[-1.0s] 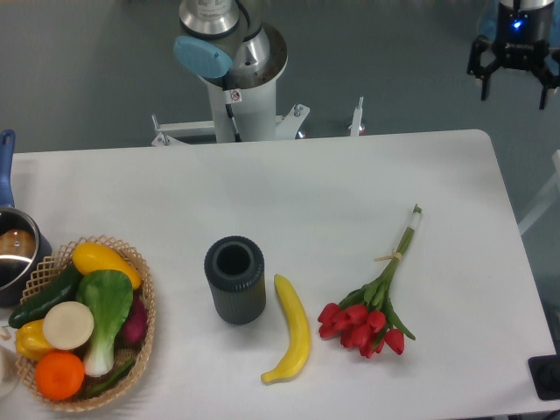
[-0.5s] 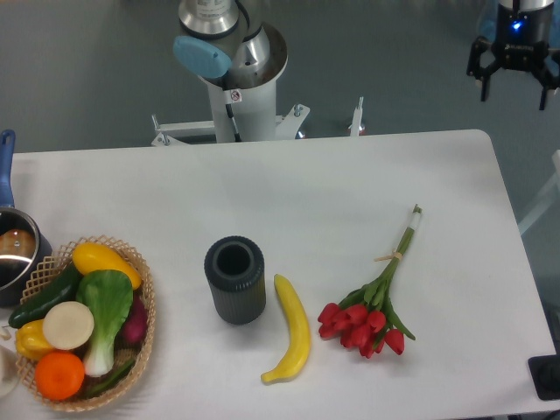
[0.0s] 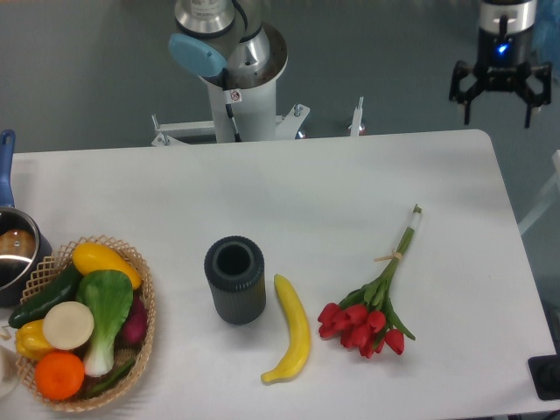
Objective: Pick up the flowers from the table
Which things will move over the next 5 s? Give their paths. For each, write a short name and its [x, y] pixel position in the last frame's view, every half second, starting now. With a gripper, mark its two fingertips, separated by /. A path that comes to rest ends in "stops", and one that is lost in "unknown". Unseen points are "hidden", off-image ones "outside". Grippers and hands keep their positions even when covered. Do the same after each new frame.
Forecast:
red tulip bouquet: [374, 299] [374, 299] [374, 299] [374, 299] [374, 299] [374, 299] [374, 300] [375, 300] [376, 301] [386, 303] [424, 296]
gripper: [527, 120]/[471, 118] [499, 160]/[444, 159] [470, 208]/[418, 200] [437, 241]/[390, 227] [427, 261]/[382, 245] [421, 269]/[379, 251] [418, 271]/[377, 254] [410, 276]/[376, 261] [397, 272]/[386, 267] [395, 269]/[390, 267] [432, 259]/[426, 258]

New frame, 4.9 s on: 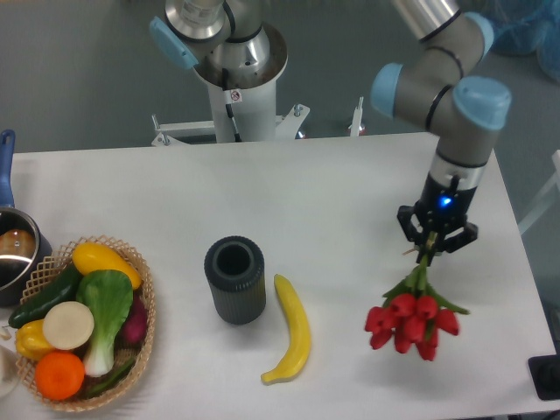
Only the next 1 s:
red tulip bouquet: [417, 299] [480, 271] [510, 249]
gripper: [426, 260]/[420, 258] [477, 245]/[470, 244] [497, 234]/[490, 233]

